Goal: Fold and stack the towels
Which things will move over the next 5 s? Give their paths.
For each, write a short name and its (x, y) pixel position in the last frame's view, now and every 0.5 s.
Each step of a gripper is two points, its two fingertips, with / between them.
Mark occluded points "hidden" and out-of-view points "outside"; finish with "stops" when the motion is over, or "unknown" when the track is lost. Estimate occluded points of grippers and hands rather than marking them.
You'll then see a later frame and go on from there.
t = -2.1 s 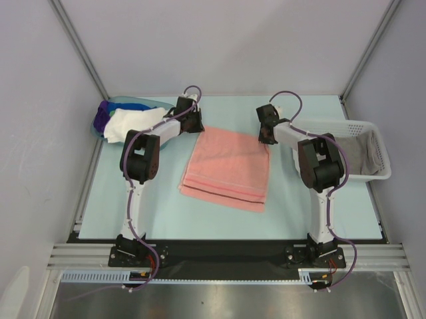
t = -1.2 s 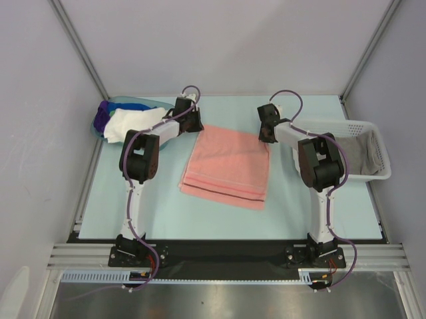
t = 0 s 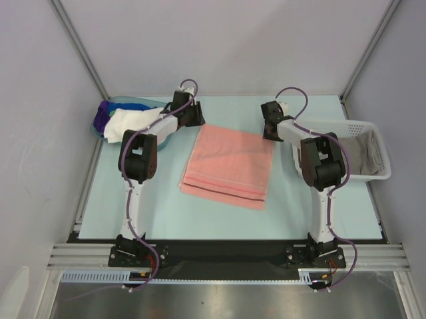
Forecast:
pink striped towel: (228, 167) (228, 167) (228, 165) (228, 162) (229, 158) (230, 167) (228, 171) (227, 164) (226, 168) (226, 176) (226, 178)
robot's left gripper: (199, 123)/(204, 122) (201, 126)/(206, 125) (205, 125)/(205, 125) (199, 113)/(199, 113) (177, 119)/(177, 119) (168, 137)/(168, 137) (188, 131)/(188, 131) (188, 121)/(188, 121) (188, 138)/(188, 138) (185, 159)/(185, 159) (182, 166)/(186, 165)
robot's right gripper: (271, 137)/(278, 138) (273, 138)/(275, 138) (274, 137)/(274, 137) (280, 125)/(280, 125) (286, 123)/(286, 123) (295, 127)/(295, 127) (268, 135)/(269, 135) (267, 124)/(267, 124) (271, 137)/(271, 137) (270, 152)/(270, 152) (267, 167)/(273, 168)

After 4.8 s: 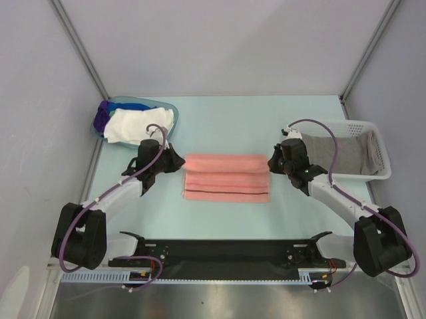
robot's left gripper: (184, 161)/(184, 161) (175, 166)/(181, 165) (177, 179)/(184, 176) (181, 182)/(187, 180) (184, 182)/(186, 181) (185, 182)/(185, 182) (186, 178)/(186, 178) (184, 173)/(184, 173) (183, 175)/(183, 175) (183, 190)/(183, 190) (177, 191)/(182, 189)
robot's right gripper: (270, 162)/(270, 162) (268, 168)/(279, 170) (265, 181)/(275, 183) (263, 181)/(272, 183) (263, 184)/(271, 187) (267, 186)/(269, 187) (269, 180)/(269, 180) (271, 176)/(271, 176) (271, 181)/(271, 181) (271, 193)/(271, 193) (267, 192)/(280, 195)

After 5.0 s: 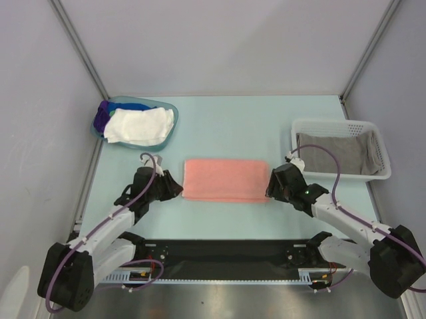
pink striped towel: (226, 180) (226, 180) (226, 180) (230, 178) (242, 172) (263, 164) (294, 150) (316, 143) (321, 144) (331, 148) (336, 151)
robot's left gripper: (177, 189)/(182, 188) (188, 177)/(193, 176) (190, 179)/(195, 178) (191, 175)/(196, 175) (188, 174)/(192, 175) (187, 179)/(191, 180) (188, 181)/(192, 183) (189, 181)/(193, 183) (191, 184)/(195, 185) stops
robot's right gripper: (267, 190)/(280, 193) (261, 179)/(275, 182) (256, 178)/(268, 180) (260, 179)/(260, 179) (272, 160)/(272, 160) (290, 142)/(290, 142) (331, 129)/(331, 129) (355, 133)/(355, 133) (361, 136)/(361, 136) (367, 138)/(367, 138) (369, 142)/(369, 142)

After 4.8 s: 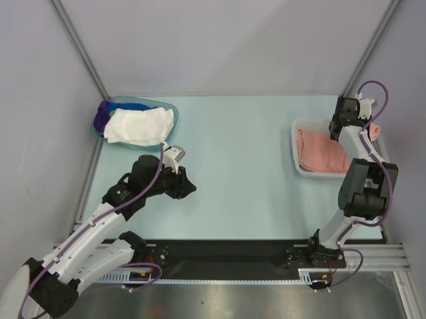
white towel: (138, 126) (138, 126) (138, 126) (138, 126) (138, 126) (138, 126) (138, 126) (163, 141) (189, 156) (214, 171) (216, 171)
robot's left gripper: (191, 185)/(196, 188) (191, 185)/(196, 188) (192, 186)/(197, 189) (180, 165)/(188, 166) (148, 124)/(157, 120) (151, 129)/(158, 126) (155, 126)/(155, 126) (156, 110)/(156, 110) (180, 94)/(180, 94) (197, 139)/(208, 139) (183, 156)/(192, 154)
robot's right gripper: (369, 142)/(369, 142) (368, 137)/(374, 139) (355, 132)/(376, 138) (286, 129)/(308, 135) (241, 153)/(260, 153) (240, 156)/(259, 155) (240, 156)/(258, 155) (239, 157)/(258, 156) (241, 155)/(259, 155) (249, 148)/(268, 149) (230, 172)/(243, 169)

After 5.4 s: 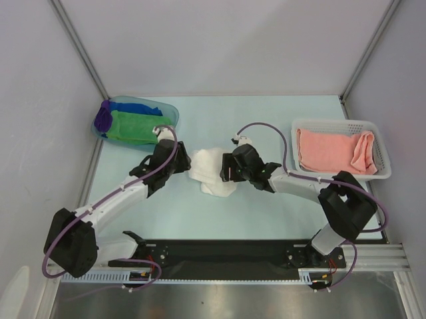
white towel: (216, 171) (216, 171) (218, 171) (225, 170) (234, 171) (238, 172) (238, 173) (237, 173) (235, 172) (231, 173) (227, 176)
robot's left gripper: (181, 161)/(189, 159) (179, 163)/(187, 161) (179, 163)/(187, 162) (185, 165)/(194, 164) (199, 163)/(208, 162) (195, 164)/(205, 161) (196, 167)/(207, 163) (202, 165)/(203, 164) (195, 150)/(195, 150) (188, 146)/(188, 146) (186, 166)/(186, 166)
robot's right gripper: (221, 174)/(235, 173) (216, 173)/(227, 173) (221, 174)/(222, 174) (256, 153)/(256, 153) (270, 161)/(270, 161) (277, 160)/(277, 160) (277, 160)/(277, 160) (277, 160)/(277, 160) (275, 157)/(275, 157) (263, 163)/(263, 163) (260, 191)/(263, 191)

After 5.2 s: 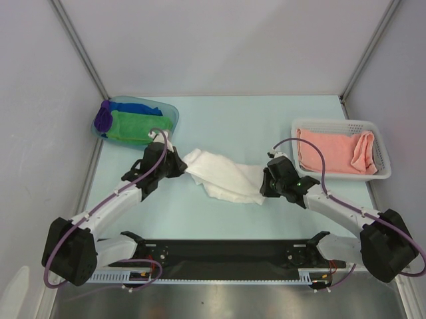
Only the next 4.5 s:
white towel: (226, 177) (223, 170) (218, 160) (215, 140) (216, 137) (222, 142) (231, 136) (231, 126) (231, 136) (231, 136)
robot's left gripper: (186, 165)/(186, 165) (183, 147)/(183, 147) (173, 109)/(173, 109) (130, 91)/(130, 91) (127, 67)/(127, 67) (190, 45)/(190, 45) (200, 58)/(200, 58) (198, 83)/(198, 83) (197, 116)/(197, 116) (195, 138)/(199, 137)
robot's right gripper: (261, 191)/(262, 191) (259, 158)/(259, 158) (270, 108)/(270, 108) (301, 79)/(301, 79) (319, 57)/(319, 57) (269, 50)/(269, 50) (272, 65)/(272, 65) (268, 82)/(268, 82) (266, 119)/(266, 119) (260, 134)/(265, 136)

